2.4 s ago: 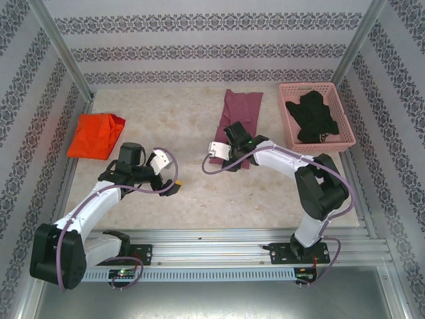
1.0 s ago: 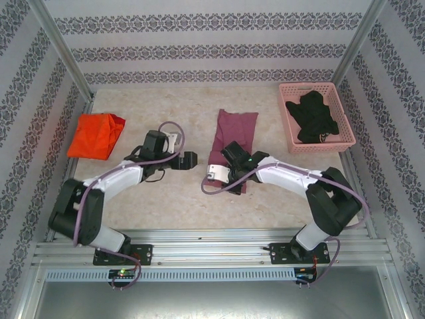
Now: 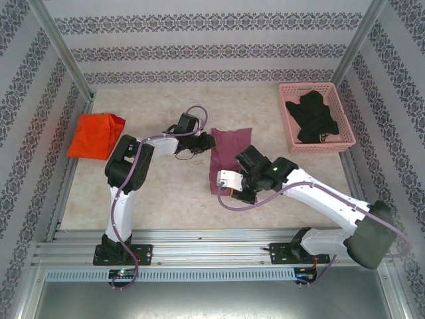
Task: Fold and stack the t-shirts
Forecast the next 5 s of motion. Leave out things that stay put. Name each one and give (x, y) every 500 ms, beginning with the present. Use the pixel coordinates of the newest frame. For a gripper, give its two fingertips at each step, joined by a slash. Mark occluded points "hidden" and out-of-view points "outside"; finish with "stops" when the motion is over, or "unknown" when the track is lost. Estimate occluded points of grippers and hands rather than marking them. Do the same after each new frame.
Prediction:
maroon t-shirt: (230, 161) (230, 159) (230, 156) (230, 153) (230, 150) stops
robot's left gripper: (212, 146)/(215, 145) (212, 148)/(212, 148) (211, 147)/(211, 147) (211, 146)/(211, 146) (211, 146)/(211, 146) (211, 146)/(211, 146) (203, 148)/(208, 145) (192, 153)/(202, 145) (205, 150)/(216, 143) (209, 152)/(218, 147) (217, 150)/(217, 150)
robot's right gripper: (233, 193)/(233, 193) (233, 171)/(233, 171) (233, 146)/(233, 146) (232, 133)/(232, 133) (231, 129)/(231, 129) (224, 131)/(227, 118) (233, 120)/(246, 110) (242, 139)/(258, 139) (240, 142)/(249, 146) (237, 145)/(240, 147) (234, 145)/(237, 147)

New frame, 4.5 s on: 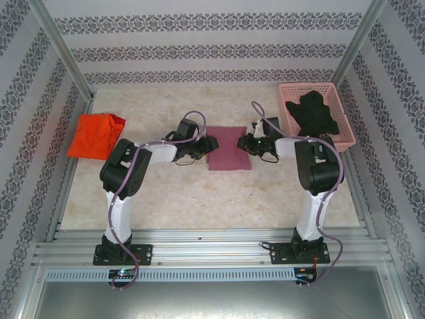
maroon t-shirt: (228, 148) (228, 148) (215, 151) (180, 150) (129, 143) (105, 124) (101, 127) (97, 130) (95, 132) stops
robot's left gripper: (209, 152)/(218, 147) (217, 150)/(217, 150) (204, 149)/(205, 149) (170, 146)/(170, 146) (123, 136)/(124, 136) (97, 116)/(98, 116) (91, 118)/(92, 118) (82, 128)/(84, 128) (70, 125)/(94, 126) (89, 124)/(109, 119) (90, 124)/(110, 117)
robot's right gripper: (237, 145)/(240, 147) (234, 145)/(237, 147) (231, 141)/(246, 144) (200, 155)/(213, 145) (184, 154)/(194, 142) (183, 154)/(193, 141) (183, 154)/(193, 142) (182, 154)/(193, 143) (182, 155)/(193, 144) (184, 157)/(195, 147) (200, 147)/(215, 138)

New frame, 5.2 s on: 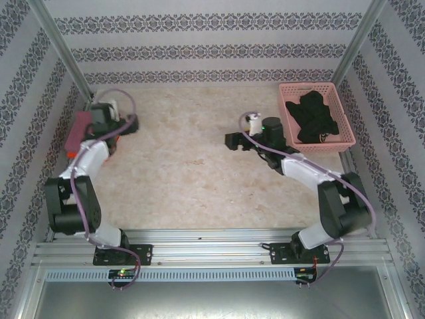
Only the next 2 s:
robot's left gripper: (108, 123)/(131, 119) (121, 162)/(145, 162) (123, 156)/(146, 156) (122, 151)/(145, 150) (122, 151)/(145, 150)
robot's right gripper: (225, 136)/(243, 131) (281, 142)/(305, 143) (280, 150)/(303, 153) (279, 143)/(302, 145) (279, 143)/(302, 145)

